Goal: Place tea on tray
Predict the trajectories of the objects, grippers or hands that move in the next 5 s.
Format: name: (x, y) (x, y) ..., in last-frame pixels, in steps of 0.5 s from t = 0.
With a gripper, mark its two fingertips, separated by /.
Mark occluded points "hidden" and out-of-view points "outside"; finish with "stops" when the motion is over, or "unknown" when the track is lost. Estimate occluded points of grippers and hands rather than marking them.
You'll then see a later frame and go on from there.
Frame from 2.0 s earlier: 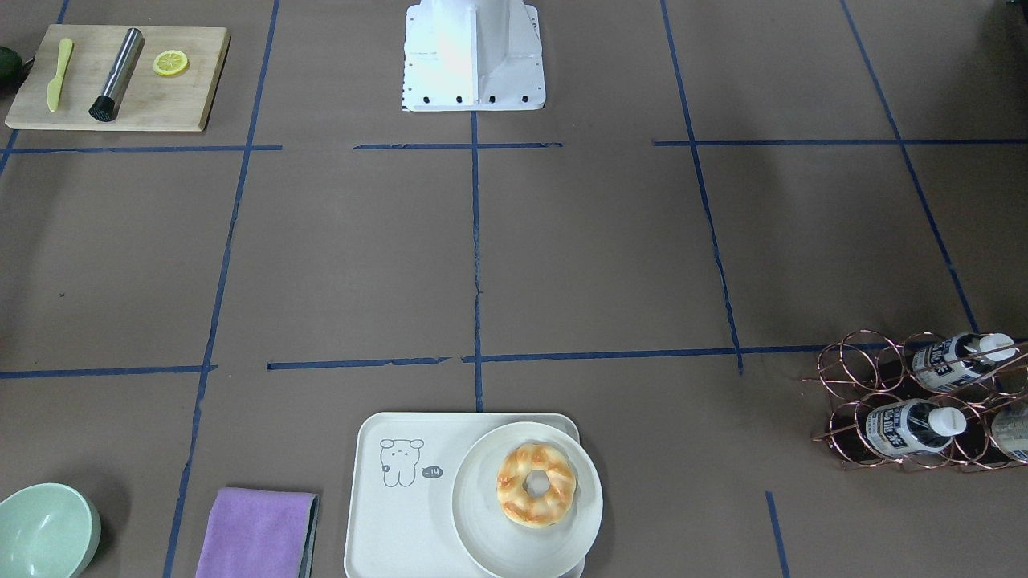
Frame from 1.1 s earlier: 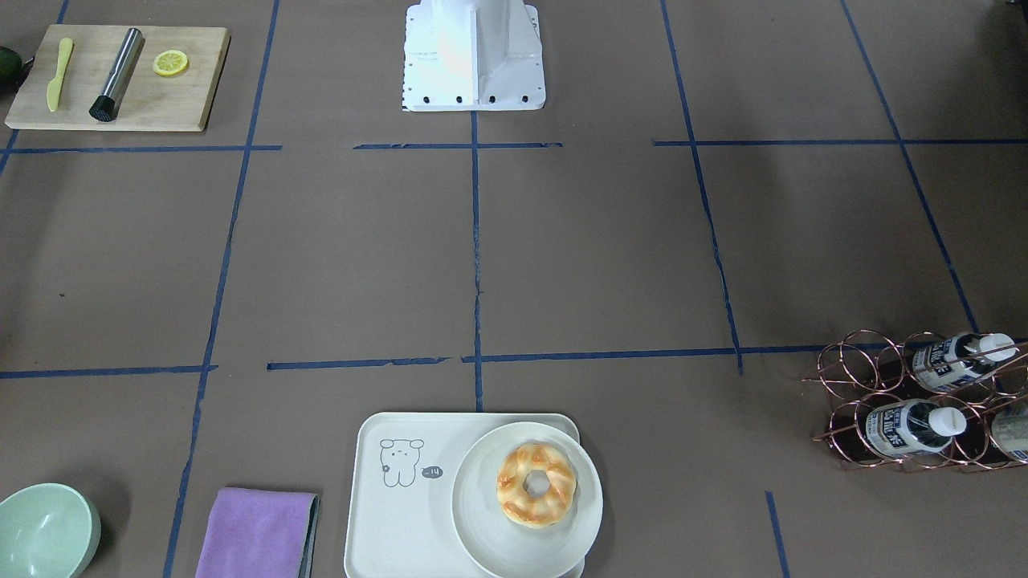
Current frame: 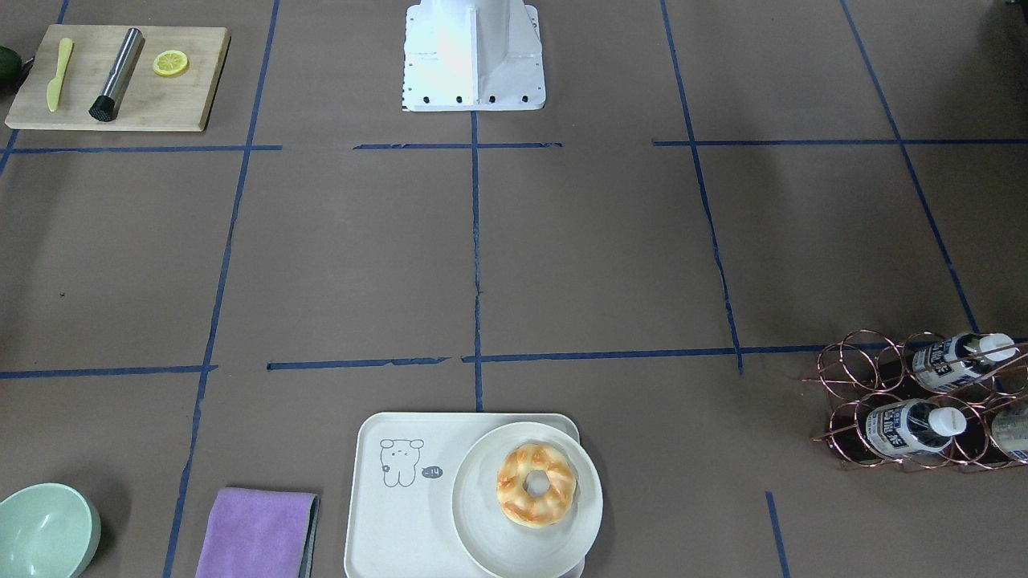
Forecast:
robot's left gripper: outside outside outside outside outside/(999, 232) outside/(988, 281) outside/(984, 329) (1026, 346)/(963, 345) (1017, 353)/(959, 352) (1014, 359)/(960, 359) (1009, 360)/(965, 359)

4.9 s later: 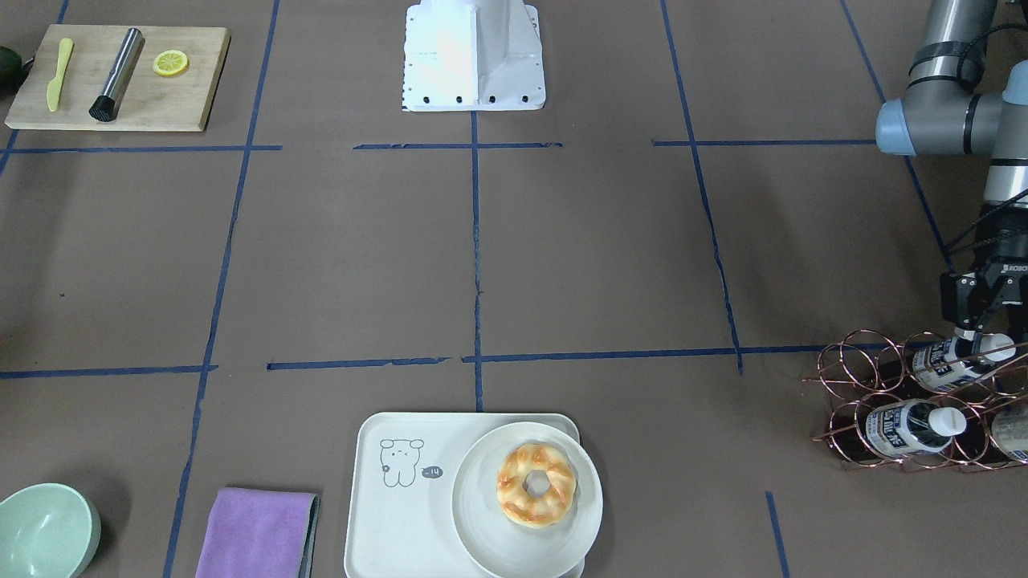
dark tea bottle with white cap: (944, 363) (952, 359) (959, 356) (962, 325) (964, 284) (967, 243) (832, 235) (683, 230) (572, 231) (530, 245) (491, 257)
robot's left gripper: (1010, 360)/(964, 359) (1001, 360)/(976, 360) (1026, 350)/(1000, 348) outside outside outside (955, 216)/(928, 214) (736, 200)/(708, 199) (588, 207)/(562, 207) (534, 223)/(508, 223) (511, 232)/(486, 232)

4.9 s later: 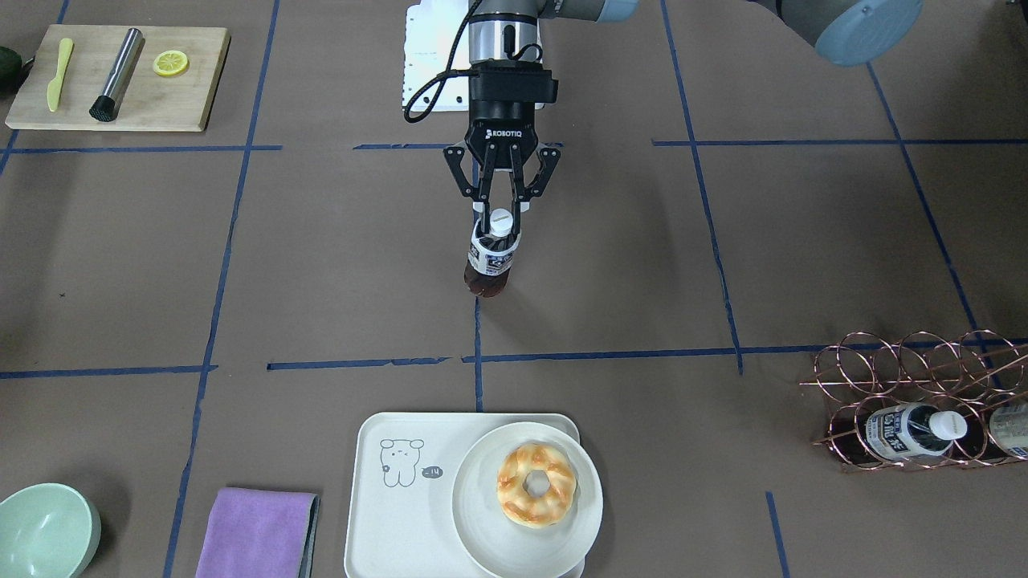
robot's left gripper: (513, 231)/(488, 232) (504, 233)/(479, 233) (514, 230)/(468, 230) (522, 215)/(452, 213) (538, 184)/(462, 173) (664, 198)/(590, 189) (805, 184)/(736, 182) (923, 171)/(851, 174) (1000, 154)/(925, 154) (1026, 153)/(951, 152) (1025, 152)/(951, 152)
robot's right gripper: outside outside outside outside outside outside outside (36, 180)/outside (256, 160)/(176, 167) (399, 142)/(320, 146) (504, 189)/(428, 190)

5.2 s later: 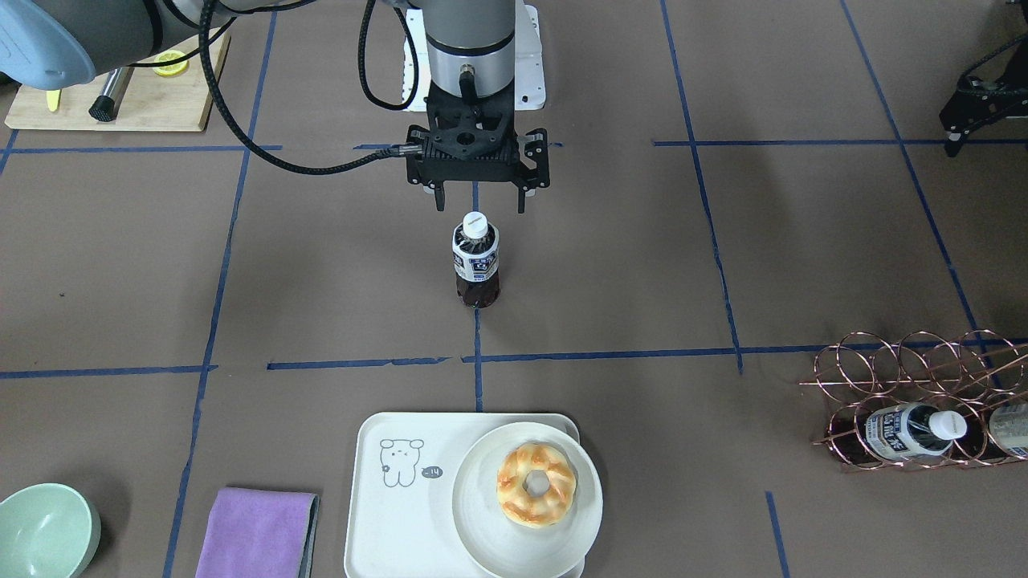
dark tea bottle with white cap: (475, 263) (475, 263) (475, 263) (475, 263) (475, 263) (474, 265) (471, 269) (468, 273) (451, 322) (426, 394) (400, 467)
robot's right gripper: (518, 212)/(444, 210) (511, 222)/(440, 219) (502, 227)/(440, 224) (493, 233)/(445, 231) (488, 234)/(449, 232) (486, 234)/(450, 233) (483, 233)/(458, 232) (483, 226)/(456, 226) (448, 288)/(418, 288) (399, 421)/(367, 422) (378, 477)/(345, 478)

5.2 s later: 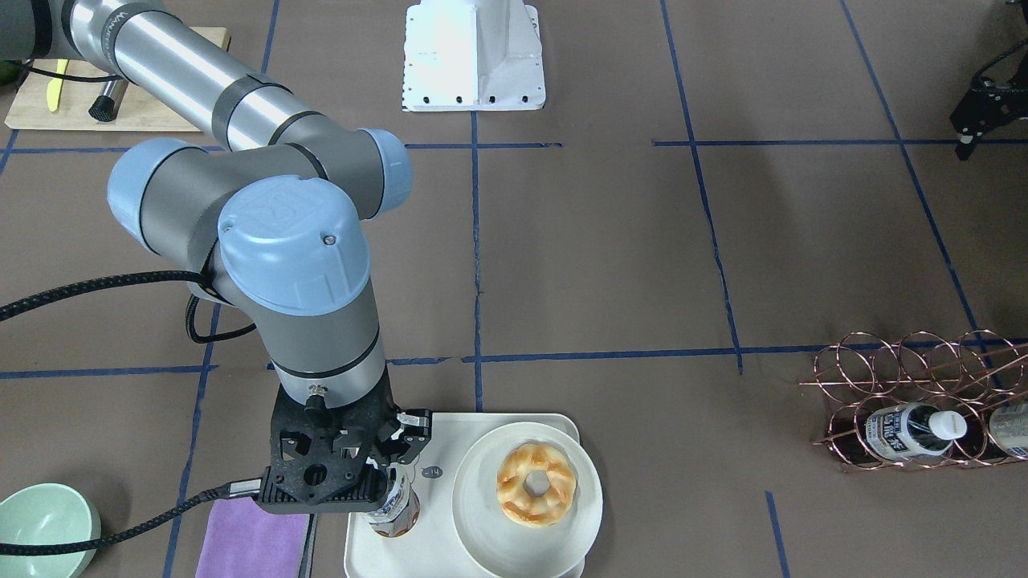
robot's left gripper: outside/(963, 156) outside/(964, 157) outside/(964, 157) outside/(965, 158) outside/(966, 158) outside/(991, 156) outside stops
robot's right gripper: (383, 481)/(350, 483) (388, 478)/(356, 479) (392, 473)/(348, 475) (417, 463)/(331, 470) (387, 381)/(296, 391) (233, 254)/(141, 270) (10, 201)/outside outside outside outside outside

